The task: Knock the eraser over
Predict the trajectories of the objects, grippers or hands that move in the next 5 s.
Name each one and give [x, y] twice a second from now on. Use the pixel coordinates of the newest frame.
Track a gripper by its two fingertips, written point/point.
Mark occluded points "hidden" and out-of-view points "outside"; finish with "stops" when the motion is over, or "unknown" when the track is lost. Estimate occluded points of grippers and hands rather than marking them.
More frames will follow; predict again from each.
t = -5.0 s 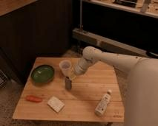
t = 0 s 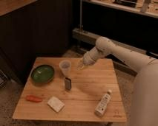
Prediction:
dark gray eraser: [68, 84] [68, 84] [68, 84] [68, 84] [68, 84] [69, 84] [69, 84] [70, 84] stops
robot's right gripper: [77, 70]/[76, 67] [77, 69]/[76, 66] [77, 69]/[76, 66] [78, 72]/[77, 68] [77, 77]/[76, 73] [72, 83]/[71, 80] [65, 90]/[63, 87] [66, 89]/[64, 85] [65, 91]/[62, 86] [69, 83]/[69, 82] [69, 83]/[68, 82]

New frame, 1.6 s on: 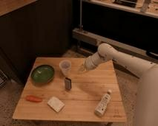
dark gray eraser: [68, 84] [68, 84] [69, 84] [70, 84] [70, 84] stops
robot's right gripper: [78, 73]/[77, 69] [76, 79]/[75, 75] [71, 84]/[69, 81] [65, 91]/[63, 87] [66, 88]/[64, 85] [66, 90]/[63, 86] [70, 82]/[69, 81] [68, 84]/[68, 83] [69, 82]/[68, 81] stops

